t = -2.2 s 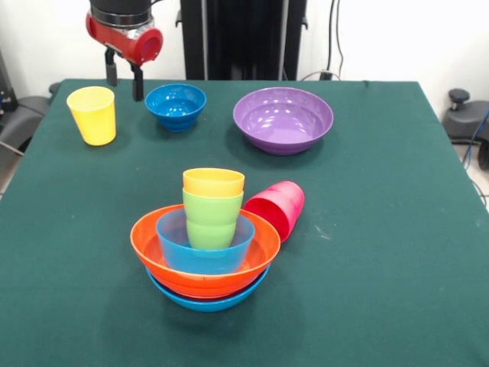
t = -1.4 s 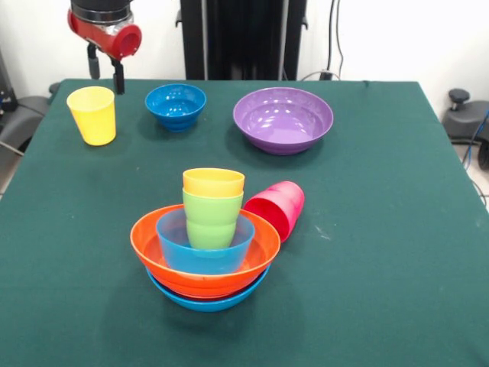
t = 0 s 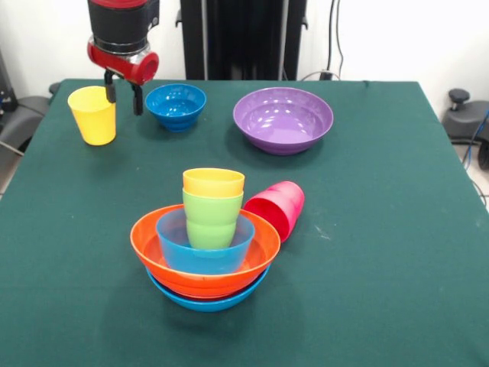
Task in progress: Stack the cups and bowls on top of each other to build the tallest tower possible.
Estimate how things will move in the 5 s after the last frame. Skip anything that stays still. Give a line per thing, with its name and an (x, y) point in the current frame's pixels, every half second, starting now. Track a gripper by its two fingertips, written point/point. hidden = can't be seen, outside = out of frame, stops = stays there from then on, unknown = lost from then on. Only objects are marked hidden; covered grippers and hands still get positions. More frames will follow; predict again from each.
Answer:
gripper: (139, 115)/(120, 106) (139, 115)/(120, 106) (139, 116)/(120, 107) (137, 116)/(117, 107) (127, 112)/(106, 104) (121, 110)/(99, 102) (127, 113)/(106, 106) (131, 116)/(111, 110) (131, 117)/(111, 111) (126, 117)/(108, 112) (117, 115)/(117, 115)

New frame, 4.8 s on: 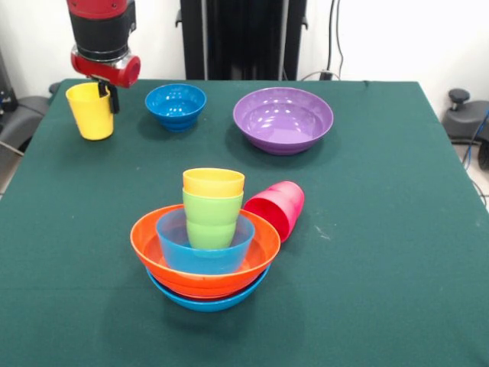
yellow cup: (92, 111) (97, 111) (103, 105) (122, 97) (159, 97) (205, 101) (206, 103) (188, 106) (199, 119) (196, 122) (183, 119)
gripper: (117, 115)/(117, 115) (119, 115)/(119, 115) (127, 110)/(127, 110) (142, 100)/(142, 100) (195, 99)/(195, 99) (249, 101)/(249, 101) (233, 101)/(233, 101) (213, 107)/(213, 107) (227, 122)/(227, 122) (225, 126)/(225, 126) (209, 122)/(209, 122)

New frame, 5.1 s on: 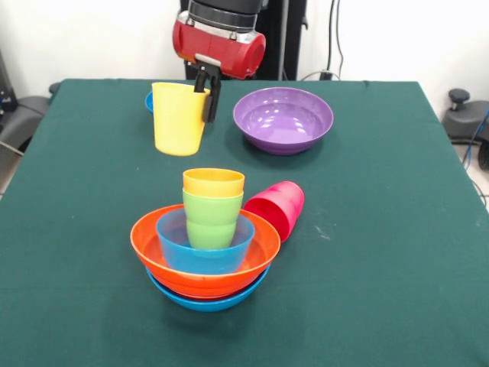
yellow cup: (180, 118) (188, 115) (206, 127) (203, 140) (198, 146) (201, 146) (205, 147) (208, 149) (212, 153) (212, 159) (215, 167)
orange-yellow cup: (212, 201) (212, 201) (212, 201) (208, 199) (204, 195) (206, 195) (209, 197) (210, 199) (211, 203) stops
green cup: (212, 222) (212, 222) (212, 222) (208, 217) (206, 212) (208, 213) (209, 215) (211, 217) (212, 222) stops
gripper: (206, 121)/(206, 121) (213, 118)/(213, 118) (235, 130)/(235, 130) (230, 144)/(230, 144) (222, 149)/(222, 149) (225, 149)/(225, 149) (229, 151)/(229, 151) (232, 153)/(232, 153) (236, 158)/(236, 158) (235, 164)/(235, 164) (239, 173)/(239, 173)

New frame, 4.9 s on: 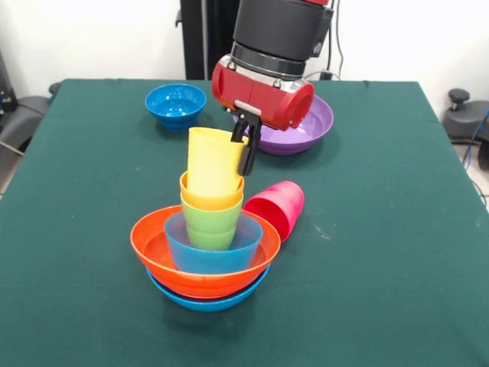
yellow cup: (215, 166) (215, 170) (219, 189) stops
gripper: (238, 172)/(238, 172) (241, 179)/(234, 175) (247, 185)/(220, 170) (247, 182)/(221, 167) (265, 152)/(239, 137) (289, 137)/(262, 121) (290, 134)/(263, 118) (304, 130)/(276, 114) (303, 128)/(275, 112) (302, 123)/(273, 107) (299, 115)/(270, 99)

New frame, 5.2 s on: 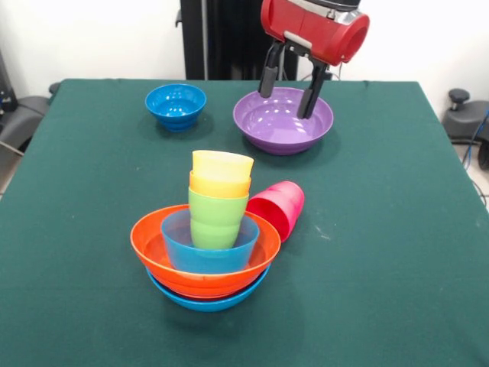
gripper: (298, 116)/(270, 100) (295, 119)/(268, 103) (301, 118)/(274, 101) (303, 113)/(277, 96) (324, 111)/(297, 95) (340, 113)/(313, 97) (339, 114)/(312, 98) (333, 128)/(307, 112) (313, 154)/(289, 136) (293, 171)/(271, 152) (277, 182)/(256, 162)

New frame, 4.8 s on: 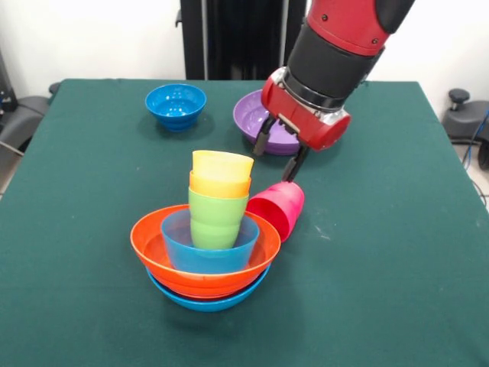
pink cup: (275, 211) (275, 211) (275, 211) (276, 212) (282, 216) (282, 215) (282, 214) (285, 212) (289, 209) (291, 208) (296, 202)
gripper: (281, 179)/(259, 160) (277, 191)/(255, 171) (276, 200)/(255, 180) (275, 207)/(255, 187) (279, 215)/(259, 195) (278, 220)/(258, 200) (279, 225)/(260, 205) (282, 218)/(265, 197) (287, 207)/(273, 184) (287, 208)/(273, 186) (275, 195)/(271, 189)

